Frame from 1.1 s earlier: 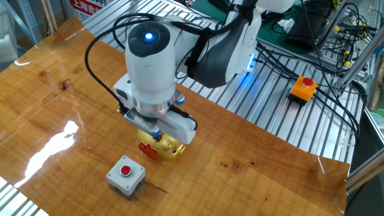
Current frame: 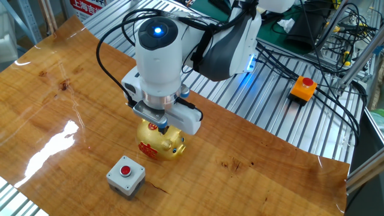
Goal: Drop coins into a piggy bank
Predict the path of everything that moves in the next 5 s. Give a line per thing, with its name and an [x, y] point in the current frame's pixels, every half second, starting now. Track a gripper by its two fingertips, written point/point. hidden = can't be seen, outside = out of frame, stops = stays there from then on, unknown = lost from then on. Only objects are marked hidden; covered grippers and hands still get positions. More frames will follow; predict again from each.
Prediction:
gripper: [163, 131]/[163, 131] [163, 130]/[163, 130] [164, 132]/[164, 132] [164, 132]/[164, 132] [165, 130]/[165, 130] [165, 130]/[165, 130] [165, 130]/[165, 130] [165, 130]/[165, 130] [152, 123]/[176, 138] [148, 123]/[173, 138] [146, 125]/[162, 135]

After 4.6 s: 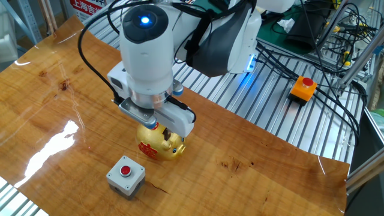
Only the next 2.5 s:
gripper: [147, 123]/[171, 138] [146, 125]/[161, 134] [144, 120]/[159, 130] [144, 121]/[158, 129] [144, 122]/[156, 129] [142, 122]/[154, 129]

